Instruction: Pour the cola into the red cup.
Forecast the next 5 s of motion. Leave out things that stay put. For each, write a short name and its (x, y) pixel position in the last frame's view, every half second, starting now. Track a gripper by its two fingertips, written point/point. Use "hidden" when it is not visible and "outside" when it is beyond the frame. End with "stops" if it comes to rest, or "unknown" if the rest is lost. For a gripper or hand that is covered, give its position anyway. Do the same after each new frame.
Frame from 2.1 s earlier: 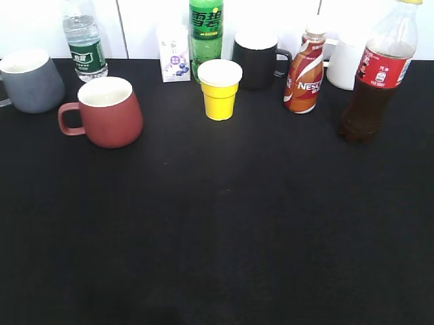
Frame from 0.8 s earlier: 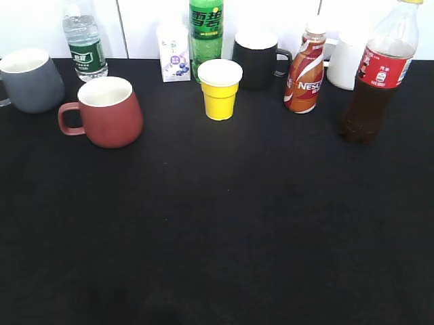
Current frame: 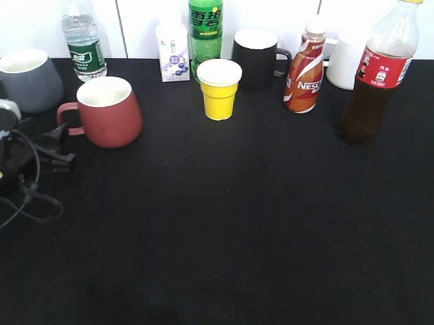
red mug: (106, 112) (107, 112) (110, 107) (142, 122) (150, 128) (150, 130) (151, 131) (152, 134) (152, 134) (222, 123) (291, 94)
cola bottle with red label: (380, 73) (380, 73) (380, 73) (380, 73) (380, 73) (380, 73) (380, 72) (381, 70) (382, 70) (383, 34) (392, 3)
robot's left gripper: (32, 128)/(61, 131) (36, 116)/(66, 120) (66, 103)/(69, 103) (127, 96)/(130, 98) (128, 101)/(131, 103) (128, 103)/(131, 105) (129, 104)/(131, 106) (130, 106)/(133, 107) (130, 106)/(133, 108) (216, 79)/(219, 81) (260, 58)/(263, 61)
robot's right gripper: outside outside outside outside outside (378, 115)/(420, 113) (361, 72)/(400, 69) (356, 64)/(384, 60) (356, 64)/(384, 60) (355, 12)/outside (354, 12)/outside

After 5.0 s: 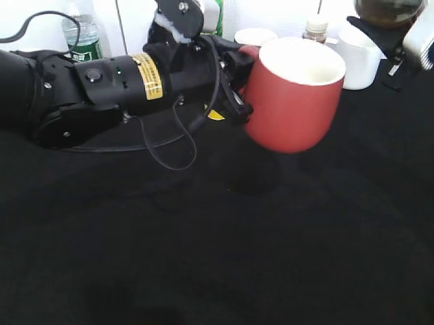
red mug: (291, 94) (300, 95) (304, 96) (305, 100) (305, 103) (281, 82) (174, 65) (118, 83) (131, 93) stops
cola bottle with red label: (392, 3) (392, 8) (394, 13) (395, 15) (396, 15) (393, 6) (384, 28) (382, 26) (382, 26) (383, 25) (385, 48)
robot's left gripper: (260, 58)/(263, 61) (268, 59)/(271, 62) (273, 60)/(276, 63) (276, 64)/(279, 67) (277, 66)/(280, 69) (274, 50)/(277, 53) (115, 37)/(118, 39) (89, 69)/(92, 70) (102, 82)/(109, 83) (67, 109)/(87, 113) (7, 63)/(31, 69)
robot's right gripper: (354, 12)/outside (357, 13)/outside (359, 13)/outside (361, 13)/outside (363, 15)/outside (353, 10)/outside (358, 3)/outside (359, 1)/outside (359, 1)/outside outside (361, 53)/(390, 47)

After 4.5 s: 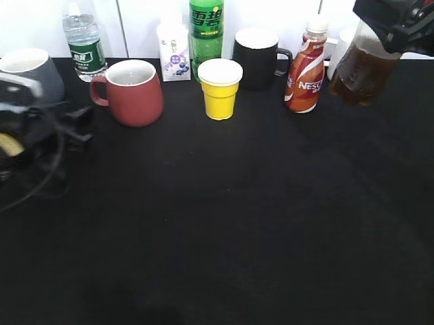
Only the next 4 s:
cola bottle with red label: (382, 24) (385, 47) (388, 69) stops
robot's left gripper: (69, 109)/(89, 113) (7, 63)/(31, 69) (7, 63)/(31, 69) outside/(12, 94) outside outside stops
robot's right gripper: outside (360, 53)/(389, 47) (362, 70)/(398, 66) (380, 108)/(419, 107) outside outside stops

